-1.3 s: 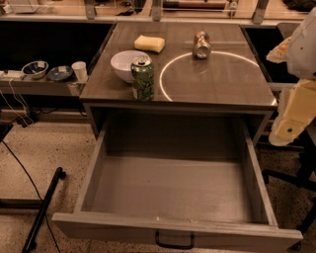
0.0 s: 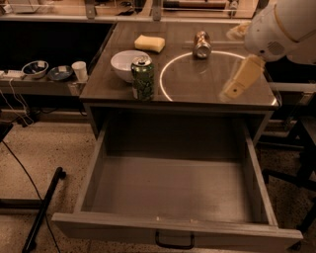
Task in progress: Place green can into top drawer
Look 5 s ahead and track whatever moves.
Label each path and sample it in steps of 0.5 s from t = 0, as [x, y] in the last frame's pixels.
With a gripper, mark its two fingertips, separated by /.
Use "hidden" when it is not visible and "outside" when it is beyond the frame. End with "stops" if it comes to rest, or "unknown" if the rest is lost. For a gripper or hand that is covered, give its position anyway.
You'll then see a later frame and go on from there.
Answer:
green can: [143, 78] [143, 78] [143, 78] [143, 78] [143, 78] [144, 78] [148, 77] [171, 88] [183, 103] [188, 121] [189, 149]
robot gripper with yellow fingers: [223, 98]/[227, 35] [200, 95]/[207, 39] [177, 94]/[180, 44] [160, 94]/[159, 45] [145, 85]/[146, 49] [136, 76]/[140, 52] [140, 74]/[144, 52] [163, 87]/[167, 60] [176, 102]/[179, 75] [181, 121]/[183, 97] [181, 152]/[186, 128]

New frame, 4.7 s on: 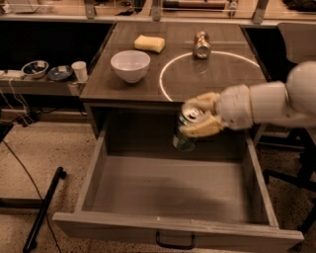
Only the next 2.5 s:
green can: [187, 129] [189, 153] [189, 166] [187, 172] stops
robot gripper with yellow fingers: [181, 129]/[184, 105] [181, 156]/[186, 133] [180, 168]/[186, 147] [179, 174]/[186, 152] [178, 175]/[186, 150] [192, 180]/[207, 128]

